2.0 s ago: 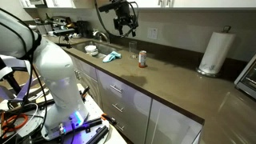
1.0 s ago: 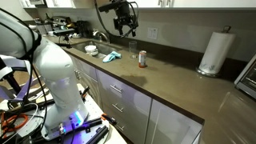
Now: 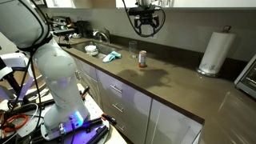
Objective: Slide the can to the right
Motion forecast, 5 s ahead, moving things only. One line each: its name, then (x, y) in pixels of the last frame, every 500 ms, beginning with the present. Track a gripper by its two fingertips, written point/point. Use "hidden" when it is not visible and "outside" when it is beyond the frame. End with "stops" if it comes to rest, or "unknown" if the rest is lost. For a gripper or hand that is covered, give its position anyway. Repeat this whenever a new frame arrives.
gripper: (154, 34)/(141, 34) (151, 36)/(140, 35) (149, 38)/(138, 38) (148, 37)/(137, 37) (143, 41)/(133, 40) (140, 48)/(131, 46) (141, 50)/(132, 48) (143, 52)/(134, 50) (146, 52)/(137, 51) (148, 52)/(139, 51) (149, 52)/(141, 51)

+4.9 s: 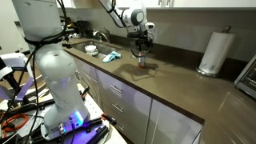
gripper: (149, 52)/(141, 51) (149, 51)/(140, 49) (147, 51)/(138, 48) (145, 52)/(137, 49) (144, 53)/(136, 50) (145, 52)/(136, 49) (145, 53)/(137, 50) (146, 54)/(137, 52) stops

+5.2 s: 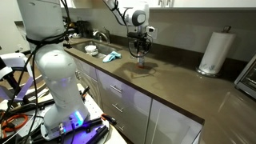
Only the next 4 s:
orange and white drink can: (141, 59) (140, 60) (140, 61) (142, 64) (146, 66) (149, 69) (152, 71) stops
gripper: (144, 55)/(138, 54) (143, 56)/(137, 54) (142, 57)/(137, 55) (144, 60)/(139, 58) (148, 63)/(143, 60) (152, 65)/(147, 62) (156, 67)/(150, 64) (158, 68)/(150, 63) (157, 64)/(148, 60)

